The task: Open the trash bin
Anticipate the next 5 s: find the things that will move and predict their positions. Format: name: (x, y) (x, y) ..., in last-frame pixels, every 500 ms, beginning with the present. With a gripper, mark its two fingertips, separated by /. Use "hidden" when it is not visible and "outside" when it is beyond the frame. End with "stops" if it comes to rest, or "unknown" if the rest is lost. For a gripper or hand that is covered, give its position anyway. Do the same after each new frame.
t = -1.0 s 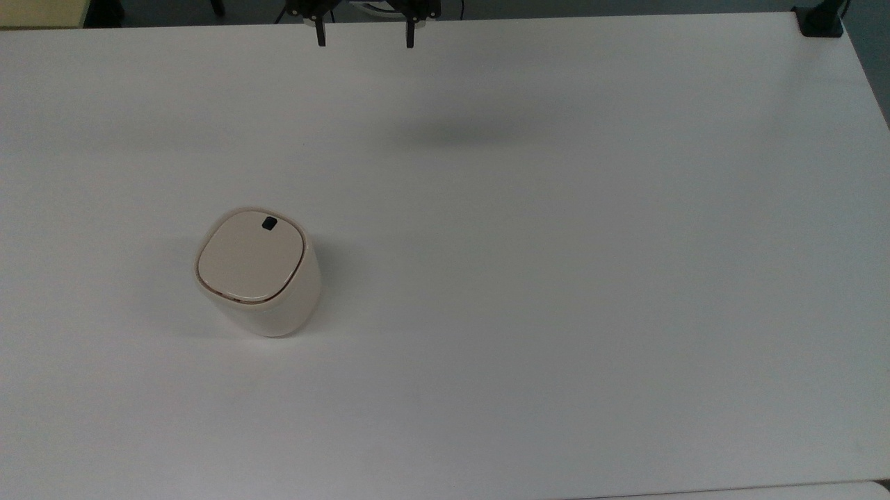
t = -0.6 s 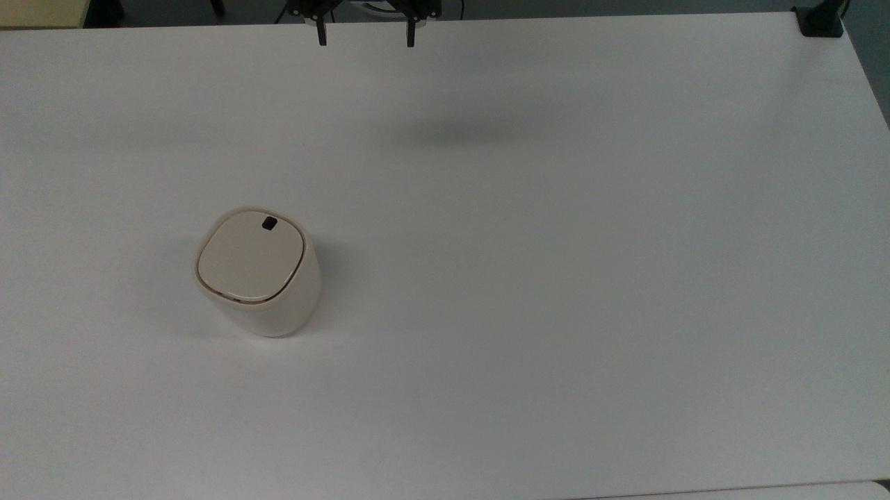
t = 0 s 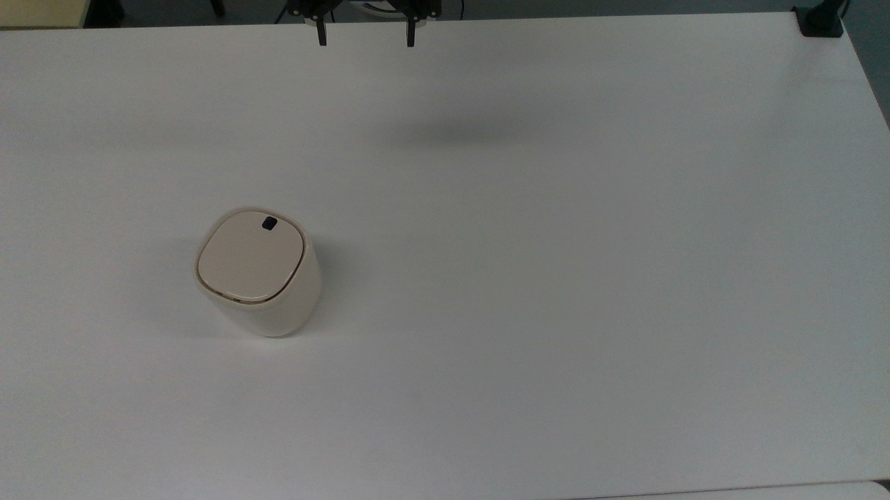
gripper: (328, 42)/(407, 42) (328, 43)/(407, 42) (328, 44)/(407, 44) (320, 43)/(399, 44) (321, 44)/(398, 44) (347, 53)/(374, 53) (366, 67)/(367, 67) (324, 144)/(325, 144) (273, 196)/(274, 196) (246, 220)/(247, 220) (256, 232)/(256, 232)

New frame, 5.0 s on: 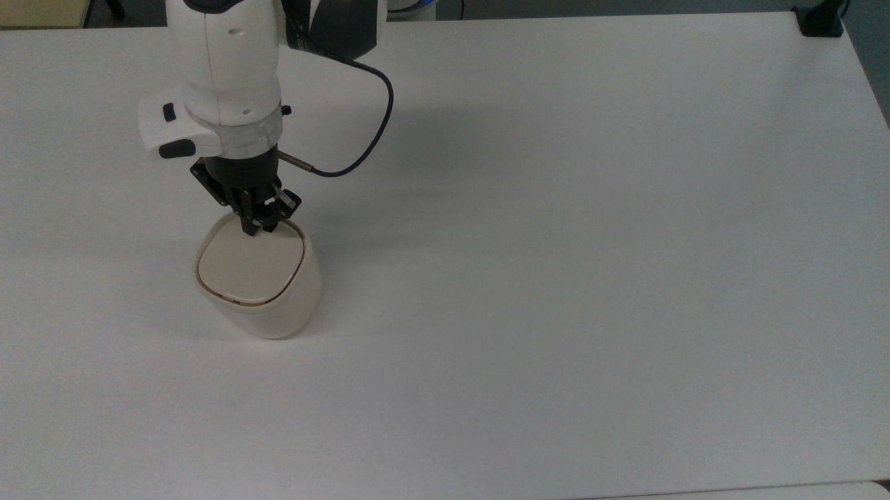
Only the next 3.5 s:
gripper: (256, 232)/(256, 232) (251, 220)/(252, 220) (312, 145)/(313, 146) (355, 85)/(359, 86) (342, 60)/(383, 65) (332, 55)/(408, 63) stops

